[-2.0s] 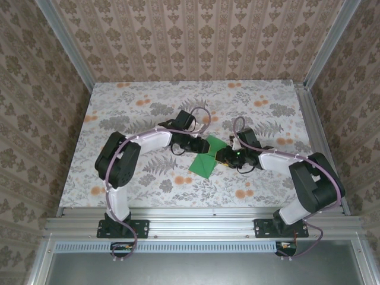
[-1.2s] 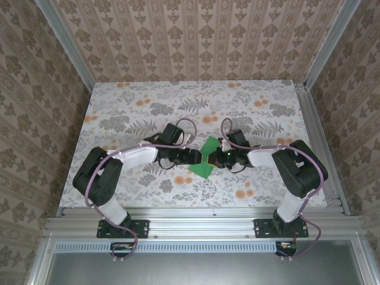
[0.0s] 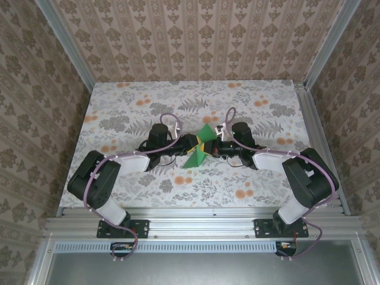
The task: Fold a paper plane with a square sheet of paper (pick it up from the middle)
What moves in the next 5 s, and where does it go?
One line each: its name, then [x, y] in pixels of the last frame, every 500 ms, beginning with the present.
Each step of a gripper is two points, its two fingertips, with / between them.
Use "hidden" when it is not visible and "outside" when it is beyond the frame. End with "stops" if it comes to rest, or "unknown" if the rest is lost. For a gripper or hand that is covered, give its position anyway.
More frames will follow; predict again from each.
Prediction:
green paper sheet: [201, 147] [201, 147] [201, 146] [202, 145] [202, 145] [201, 143] [202, 142] [204, 142] [206, 147] [207, 152] [208, 155]
robot's left gripper: [197, 145]/[200, 142] [198, 147]/[201, 144] [199, 146]/[201, 144] [200, 146]/[200, 145] [201, 143]/[201, 142] [201, 142]/[201, 142] [199, 144]/[200, 143] [198, 145]/[200, 143] [185, 138]/[191, 134] [172, 137]/[179, 132] [170, 145]/[177, 140]
robot's right gripper: [200, 149]/[200, 149] [202, 148]/[202, 148] [204, 149]/[204, 149] [204, 149]/[204, 149] [206, 149]/[211, 155] [202, 147]/[204, 152] [203, 147]/[204, 149] [205, 149]/[205, 150] [222, 146]/[222, 146] [225, 156]/[225, 156] [201, 165]/[208, 165]

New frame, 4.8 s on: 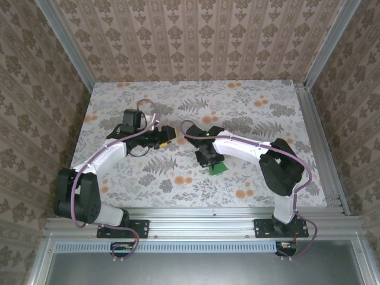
robot's left gripper: [170, 141]/[177, 136] [174, 147]/[182, 143] [200, 152]/[207, 151] [197, 155]/[202, 155] stops
robot's right gripper: [207, 163]/[212, 162] [203, 160]/[211, 161] [226, 163]/[234, 166] [221, 163]/[227, 166] [220, 163]/[222, 164] [218, 163]/[218, 164] [206, 159]/[207, 159] [204, 159]/[205, 160] stops

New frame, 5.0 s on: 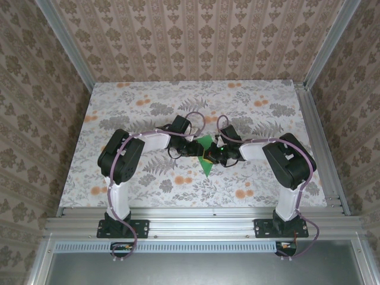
robot's right gripper: [203, 159]/[203, 159] [203, 158]/[203, 158] [202, 157]/[204, 159] [200, 156]/[203, 158] [202, 158]/[203, 158] [202, 158]/[203, 158] [202, 158]/[203, 158] [203, 158]/[203, 158] [205, 161]/[206, 161] [205, 166]/[205, 166] [204, 173]/[204, 173]

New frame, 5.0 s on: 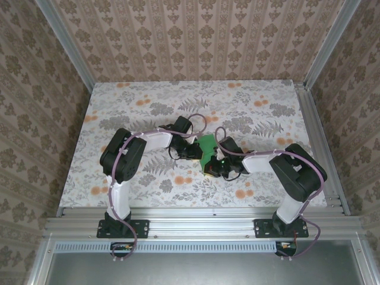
robot's right gripper: [204, 173]/[204, 173] [203, 175]/[203, 175] [205, 170]/[205, 171] [207, 164]/[207, 164] [210, 161]/[210, 161] [211, 157]/[211, 157] [212, 156]/[213, 156] [218, 153]/[218, 153] [220, 151]/[221, 152] [215, 151]/[218, 153] [215, 151]/[216, 152]

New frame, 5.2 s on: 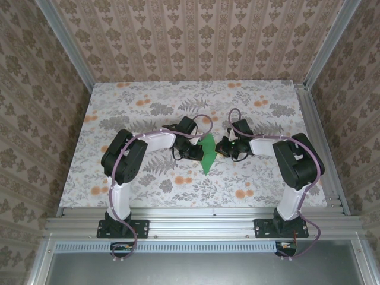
robot's right gripper: [215, 151]/[216, 152] [210, 155]/[213, 157] [212, 153]/[216, 155] [214, 155]/[217, 156] [215, 155]/[215, 155] [210, 151]/[210, 151] [209, 152]/[212, 154] [208, 156]/[211, 158] [211, 160]/[211, 160] [208, 159]/[208, 159] [204, 157]/[205, 157]

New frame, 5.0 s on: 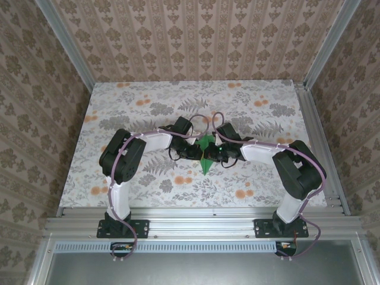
robot's left gripper: [198, 160]/[200, 160] [198, 160]/[200, 160] [198, 159]/[199, 159] [199, 159]/[199, 159] [199, 159]/[199, 159] [199, 159]/[199, 159] [198, 158]/[199, 158] [192, 157]/[193, 157] [194, 149]/[195, 148] stops

